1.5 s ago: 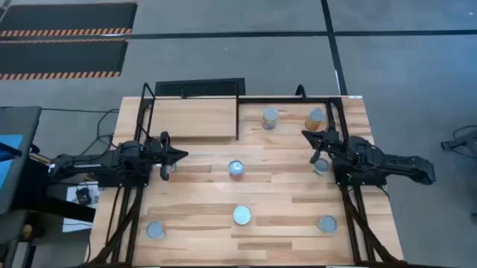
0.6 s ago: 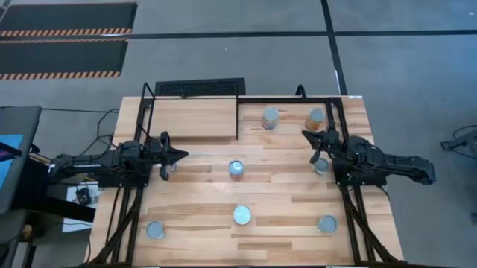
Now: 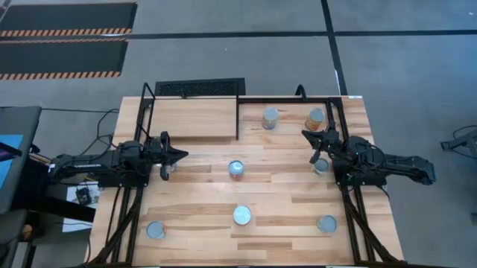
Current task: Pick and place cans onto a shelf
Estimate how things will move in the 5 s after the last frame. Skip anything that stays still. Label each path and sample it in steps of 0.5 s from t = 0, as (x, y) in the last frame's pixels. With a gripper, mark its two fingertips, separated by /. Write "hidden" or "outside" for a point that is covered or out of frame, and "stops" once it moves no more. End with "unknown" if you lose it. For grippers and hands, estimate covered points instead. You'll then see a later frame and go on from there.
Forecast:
small blue and pink can: (236, 170) (236, 170) (236, 170) (236, 170) (236, 170) (236, 170) (236, 170) (235, 171) (231, 173) (228, 175) (227, 176)
robot's left gripper: (189, 155)/(189, 155) (188, 153)/(188, 153) (188, 150)/(188, 150) (188, 149)/(188, 149) (186, 145)/(186, 145) stops
robot's right gripper: (302, 132)/(302, 131) (305, 128)/(305, 127) (309, 120)/(309, 120) (299, 115)/(299, 115) (290, 128)/(290, 128) (277, 145)/(277, 145) (257, 157)/(257, 157) (242, 161)/(243, 160) (237, 164)/(239, 161) (237, 165)/(239, 162) (227, 184)/(227, 173)

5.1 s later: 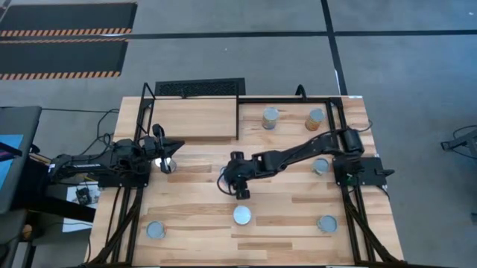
small blue and pink can: (227, 176) (216, 148) (204, 120) (197, 103) hidden hidden hidden hidden hidden hidden (207, 120)
robot's right gripper: (228, 185)/(227, 175) (229, 177)/(229, 176) (206, 132)/(206, 132) (198, 104)/(198, 103) (201, 104)/(201, 104) (204, 103)/(204, 103) (203, 118)/(203, 117) (204, 120)/(205, 119) (203, 121)/(205, 117) (203, 116)/(203, 116) (206, 134)/(206, 134)

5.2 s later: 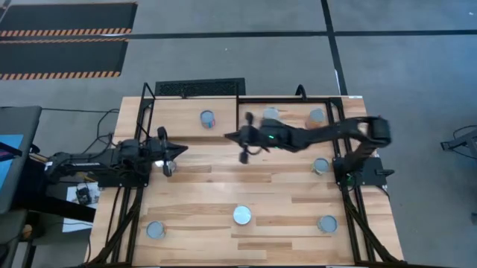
silver and yellow can: (270, 118) (270, 118) (270, 118) (270, 118) hidden hidden (238, 96) (229, 102) (218, 110) hidden hidden
robot's left gripper: (188, 148)/(188, 148) (203, 147)/(203, 147) (212, 145)/(212, 145) (211, 146)/(211, 146) (212, 151)/(212, 151) (208, 149)/(208, 149) (200, 144)/(200, 144) stops
robot's right gripper: (225, 137)/(225, 137) (251, 138)/(251, 138) (260, 143)/(260, 143) (265, 125)/(265, 123) (264, 122)/(268, 115) (266, 119)/(267, 118) (259, 97)/(259, 97) (220, 111)/(220, 111) (217, 117)/(217, 117) stops

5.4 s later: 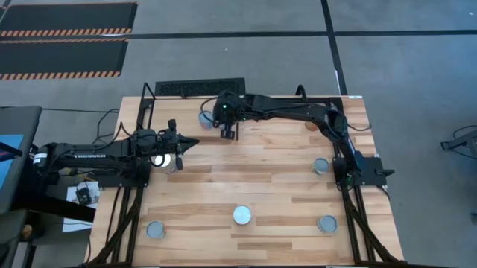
orange can with shiny lid: (241, 215) (241, 215) (241, 215) (241, 215) (241, 215) (241, 215) (241, 215) (241, 215) (242, 215) (242, 213) (225, 190)
robot's left gripper: (199, 141)/(199, 141) (199, 141)/(199, 141) (199, 141)/(199, 141) (199, 141)/(199, 141) (200, 144)/(200, 144) (208, 155)/(208, 155) (224, 188)/(224, 188) (235, 218)/(234, 222) (239, 216)/(237, 221) (241, 217)/(239, 223) (233, 204)/(233, 204)
robot's right gripper: (219, 118)/(219, 118) (219, 118)/(219, 118) (219, 121)/(220, 119) (219, 122)/(220, 118) (217, 131)/(217, 130) (239, 139)/(239, 139) (256, 131)/(256, 131) (254, 141)/(254, 140) stops

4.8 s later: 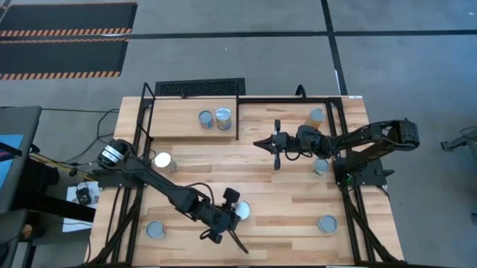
orange can with shiny lid: (241, 211) (200, 158) (185, 127) (185, 118) stops
robot's left gripper: (239, 218)/(239, 218) (203, 159)/(203, 159) (188, 123)/(188, 123) (190, 116)/(190, 116) (189, 114)/(189, 114) (189, 114)/(190, 115) (187, 110)/(187, 111) (196, 161)/(196, 161) (197, 212)/(197, 212) (173, 232)/(173, 232) (158, 229)/(162, 236)
robot's right gripper: (253, 144)/(254, 144) (253, 144)/(254, 144) (253, 144)/(253, 144) (253, 144)/(253, 144) (253, 144)/(253, 144) (253, 144)/(253, 144) (253, 144)/(253, 144) (253, 148)/(253, 148) (255, 178)/(255, 177) (258, 188)/(258, 188) (258, 188)/(258, 188)

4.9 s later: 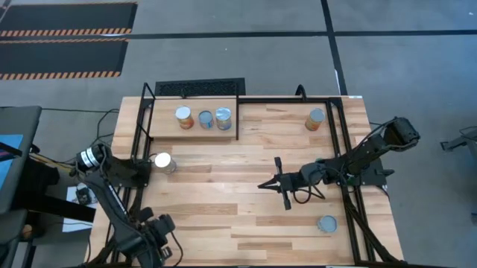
robot's left gripper: (160, 230)/(162, 236) (160, 230)/(164, 236) (176, 219)/(177, 220) (182, 165)/(182, 165) (167, 131)/(167, 131) (167, 124)/(167, 124) (170, 123)/(170, 123) (169, 123)/(169, 123) (168, 122)/(169, 123) (166, 122)/(167, 122) (173, 116)/(173, 116)

